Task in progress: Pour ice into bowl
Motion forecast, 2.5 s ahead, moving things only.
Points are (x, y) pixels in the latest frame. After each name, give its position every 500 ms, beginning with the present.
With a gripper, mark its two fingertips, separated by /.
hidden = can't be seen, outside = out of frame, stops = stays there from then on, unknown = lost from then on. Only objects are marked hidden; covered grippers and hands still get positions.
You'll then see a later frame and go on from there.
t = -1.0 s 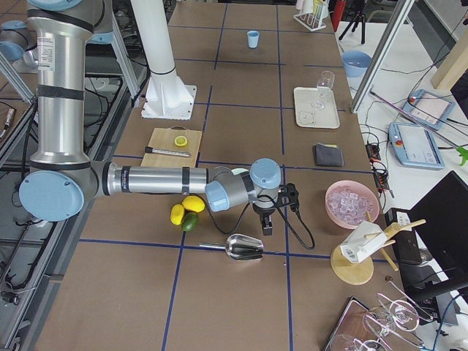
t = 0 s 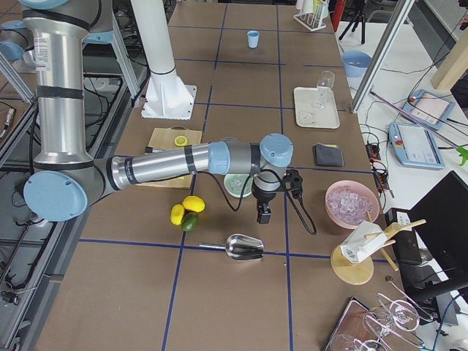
robot's right gripper: (257, 196)/(260, 220) (255, 197)/(258, 221) (247, 201)/(250, 225) (252, 209)/(255, 233) (259, 214)/(262, 238) (261, 209)/(262, 233)

